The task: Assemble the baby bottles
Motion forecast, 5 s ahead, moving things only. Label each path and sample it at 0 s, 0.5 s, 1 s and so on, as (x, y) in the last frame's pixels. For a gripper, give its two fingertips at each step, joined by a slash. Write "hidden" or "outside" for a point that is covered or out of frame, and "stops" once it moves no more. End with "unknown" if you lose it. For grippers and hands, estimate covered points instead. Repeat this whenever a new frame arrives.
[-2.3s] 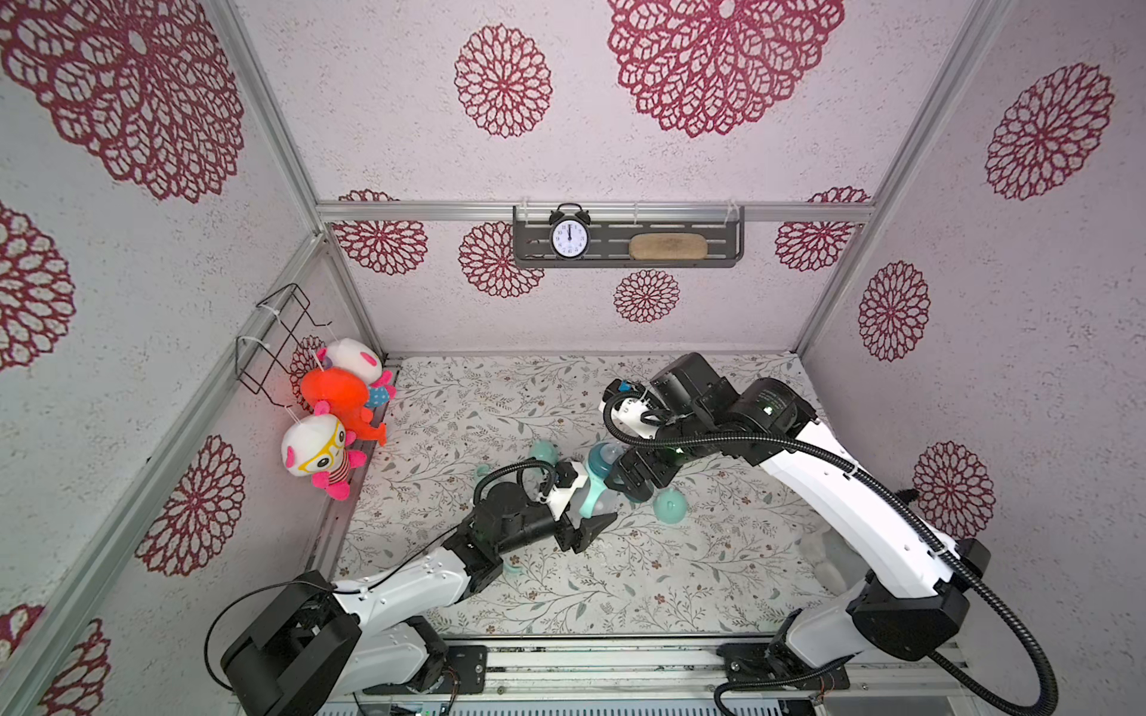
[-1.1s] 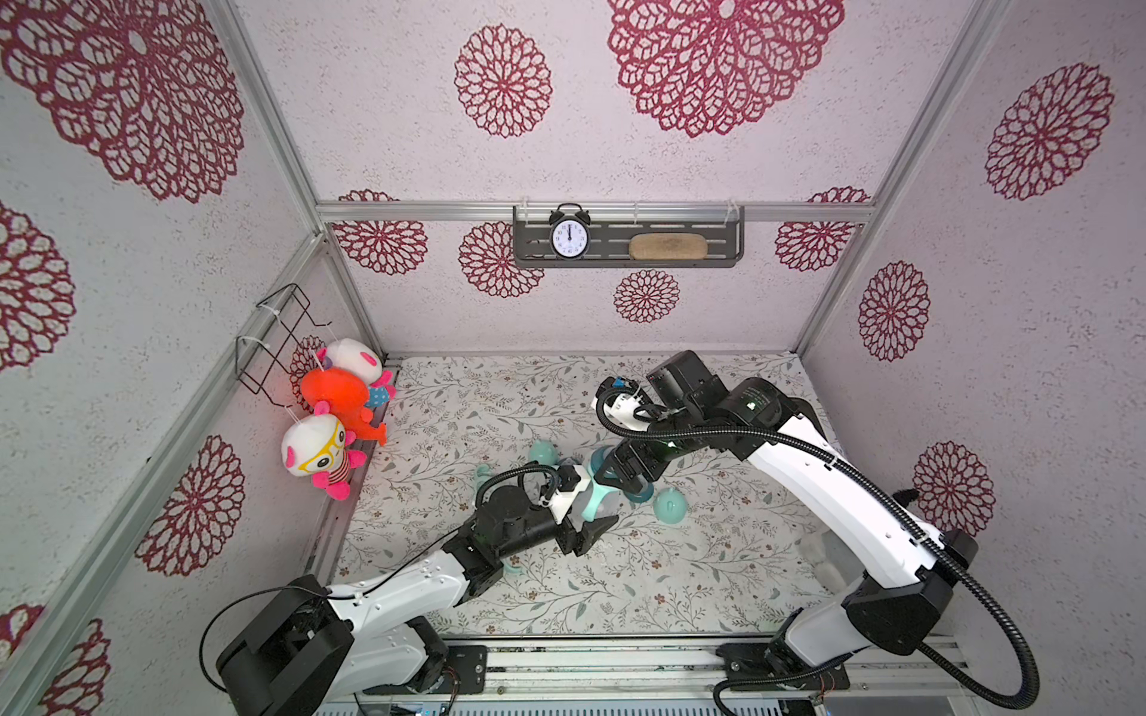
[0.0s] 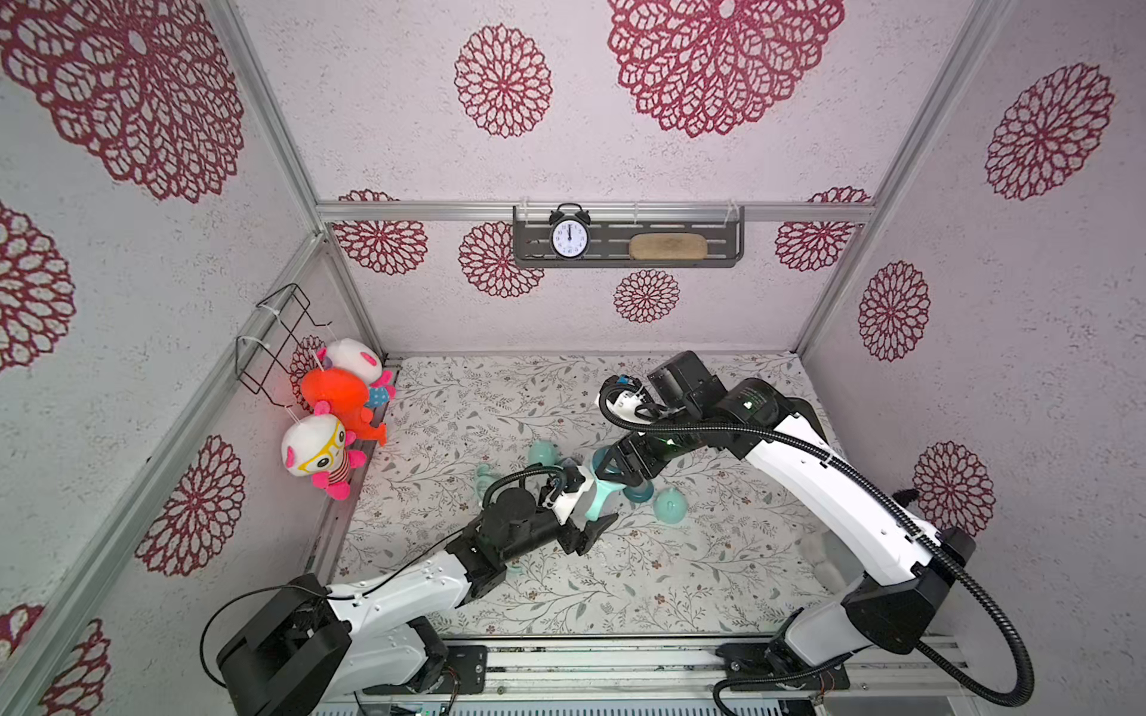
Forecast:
robot's right gripper: (598, 475)/(620, 456) (605, 462)/(637, 465) (611, 448)/(650, 456) (621, 476)/(650, 453) (618, 492)/(641, 464) (617, 490)/(637, 467) (616, 485)/(637, 466) (617, 467)/(647, 474) (620, 459)/(656, 468) (624, 464)/(653, 444) (620, 484)/(642, 455)

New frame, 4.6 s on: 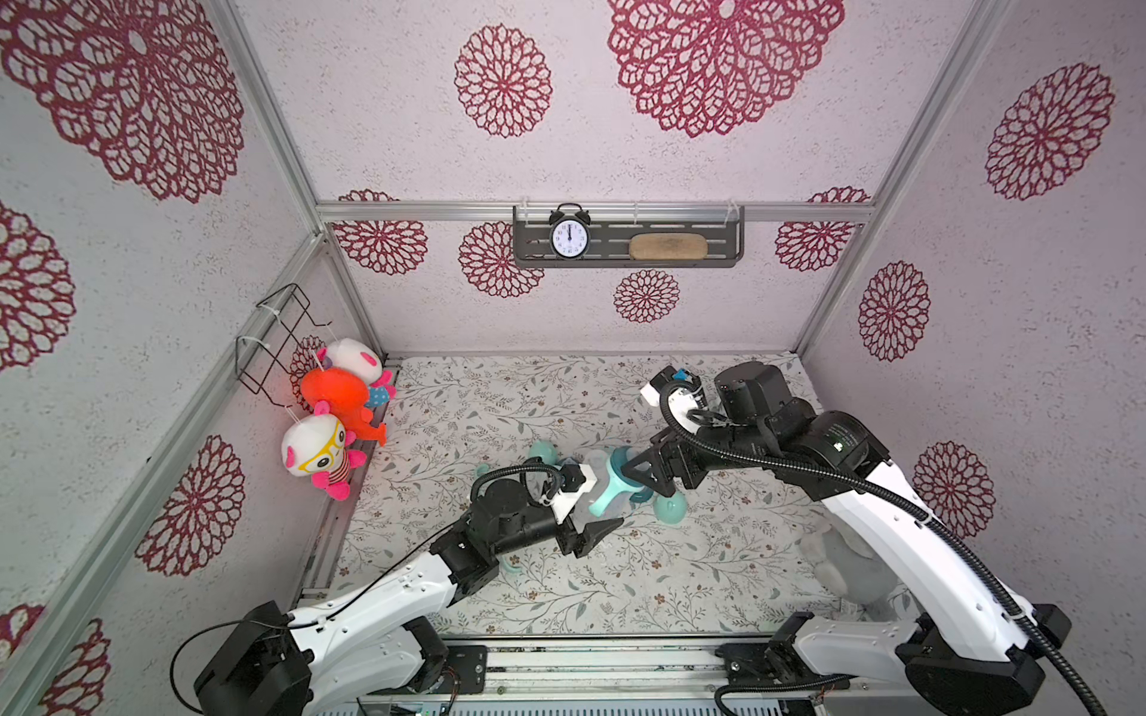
clear baby bottle body: (602, 490) (603, 496) (603, 496) (606, 495) (610, 494) (611, 487) (612, 482) (615, 479) (620, 471) (643, 444) (662, 425)
mint handle ring: (614, 483) (616, 489) (616, 488) (619, 486) (623, 485) (624, 476) (624, 471) (627, 470) (633, 464) (648, 439) (661, 422)
dark teal nipple collar: (627, 467) (630, 471) (630, 471) (631, 469) (634, 467) (634, 459) (632, 453) (633, 451) (637, 443) (648, 418) (657, 397)
robot's left gripper: (600, 482)/(621, 520) (605, 487)/(623, 526) (605, 487)/(623, 526) (603, 485)/(623, 523) (602, 483)/(629, 520) (592, 467)/(624, 499) (593, 464)/(625, 494) (595, 460)/(628, 490) (597, 456)/(630, 485) (592, 437)/(636, 469) (547, 428)/(595, 454)
robot's right gripper: (623, 469)/(651, 443) (619, 484)/(639, 457) (622, 479)/(639, 456) (622, 476)/(639, 456) (626, 453)/(638, 454) (623, 447)/(660, 455) (619, 452)/(656, 465) (612, 444)/(643, 457) (612, 444)/(640, 454) (636, 415)/(669, 414) (643, 410)/(675, 405)

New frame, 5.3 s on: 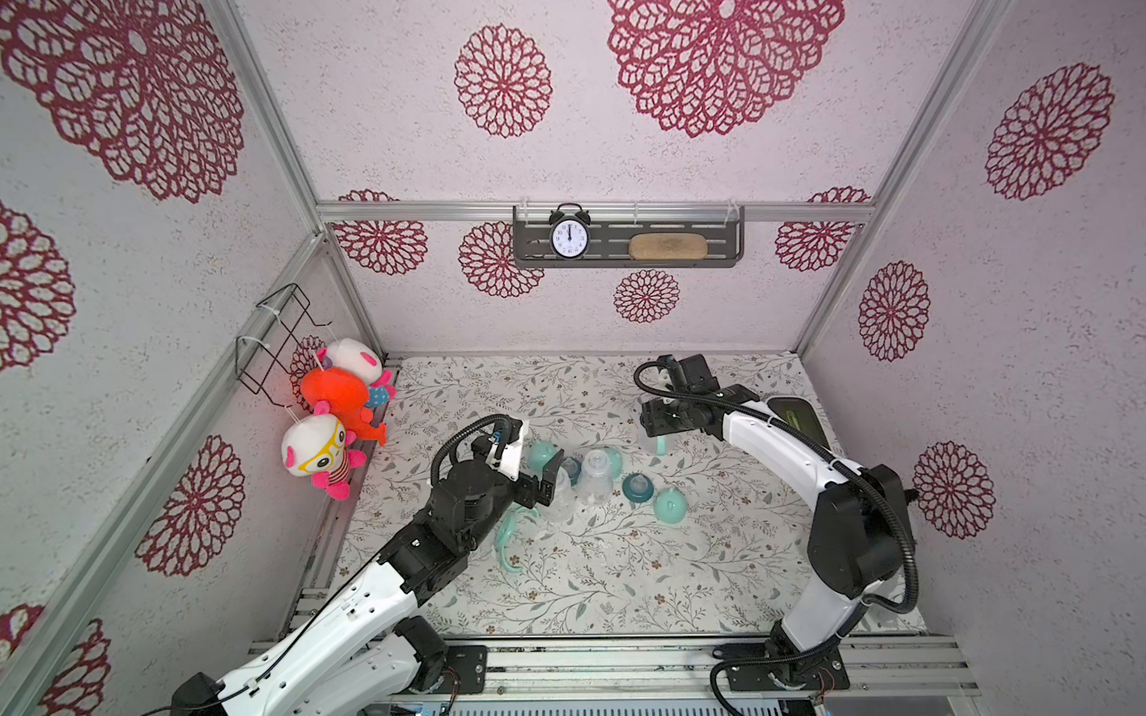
robot's right gripper: (643, 420)/(673, 415) (639, 422)/(667, 417) (640, 420)/(668, 415) (639, 416)/(673, 410) (638, 418)/(675, 411) (654, 418)/(697, 412) (661, 471)/(707, 468) (662, 501)/(700, 499) (654, 500)/(691, 500) stops

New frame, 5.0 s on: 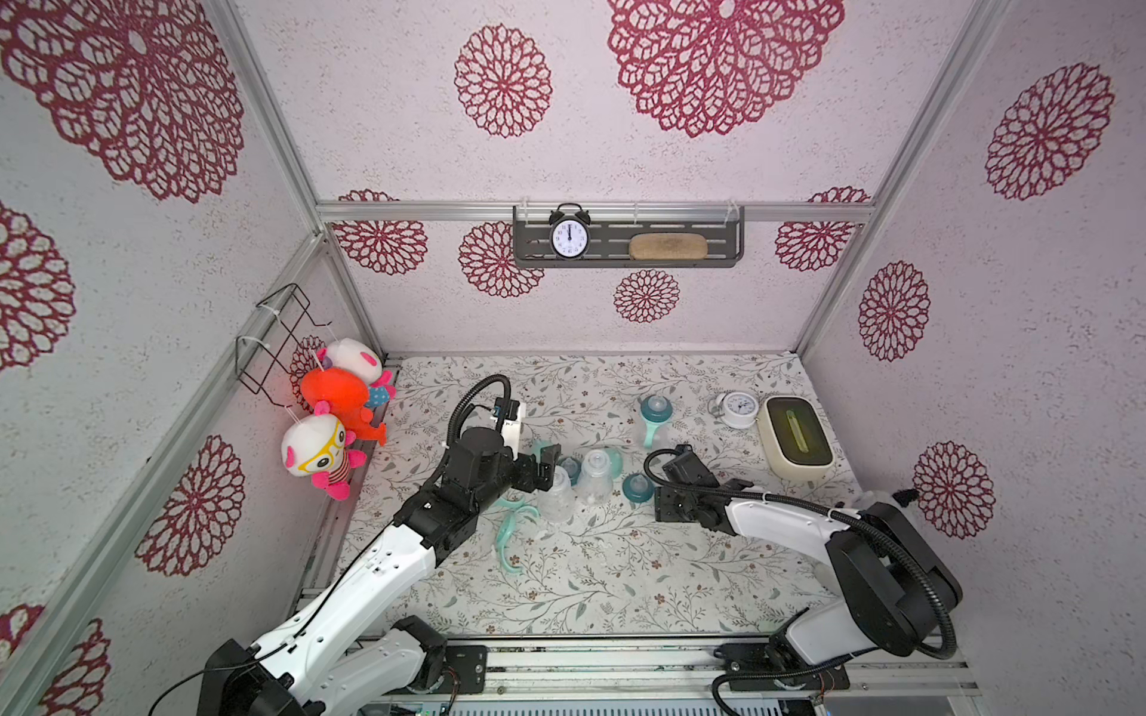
robot's right gripper: (658, 503)/(689, 504) (656, 464)/(688, 462) (668, 410)/(701, 408) (653, 392)/(685, 388) (647, 388)/(677, 382) (645, 400)/(675, 394) (644, 405)/(674, 400) stops

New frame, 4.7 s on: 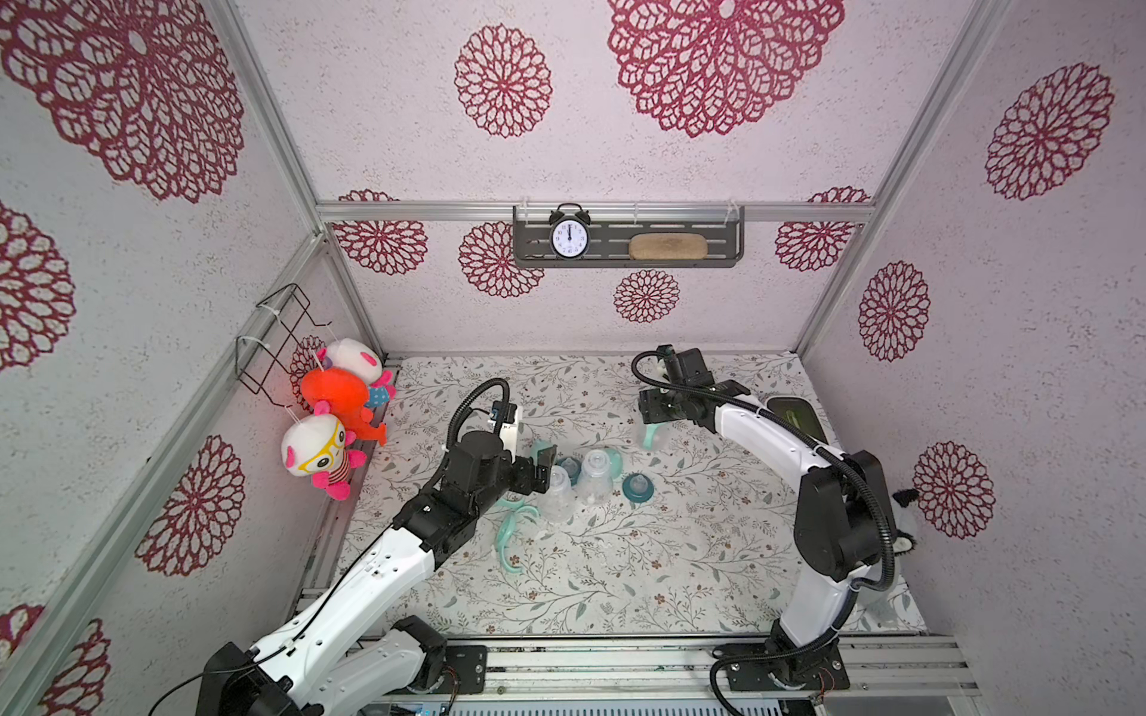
robot's right gripper: (640, 408)/(670, 403) (640, 412)/(671, 407) (639, 410)/(671, 405) (636, 415)/(674, 408) (628, 436)/(668, 422) (599, 486)/(634, 465) (585, 477)/(620, 459) (579, 475)/(613, 458) (578, 472)/(608, 458) (580, 468)/(604, 458) (581, 458)/(606, 447)

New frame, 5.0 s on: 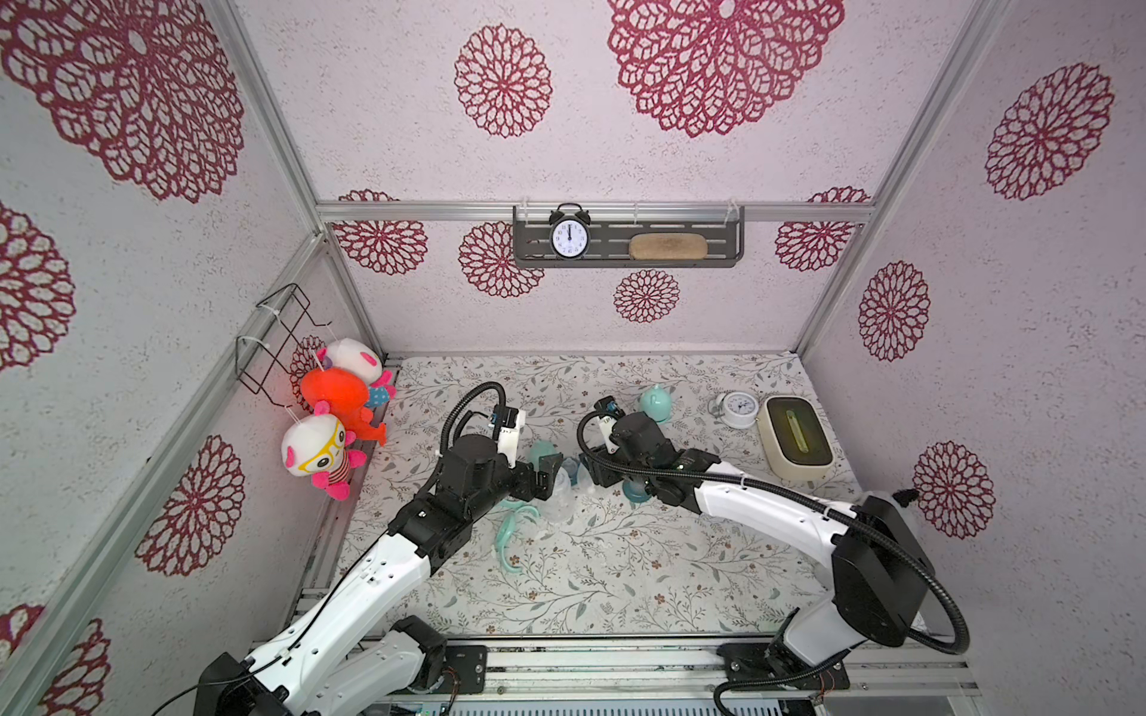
clear baby bottle body: (595, 473) (607, 449) (603, 450) (600, 451) (597, 449) (595, 446) (584, 441) (560, 429) (536, 418) (517, 408) (498, 399)
robot's left gripper: (517, 446)/(561, 457) (553, 445)/(589, 472) (584, 445)/(615, 484) (595, 440)/(624, 479) (596, 434)/(624, 470) (596, 435)/(621, 467) (583, 437)/(610, 468) (550, 426)/(583, 451) (509, 420)/(547, 433) (485, 412)/(526, 418) (482, 413)/(523, 417)
robot's right gripper: (581, 458)/(606, 447) (595, 425)/(621, 414) (598, 422)/(623, 411) (590, 430)/(613, 419) (586, 430)/(608, 418) (582, 430)/(609, 415) (589, 426)/(625, 403) (598, 467)/(631, 441) (573, 541)/(604, 510) (531, 571)/(557, 544) (499, 577)/(520, 551)

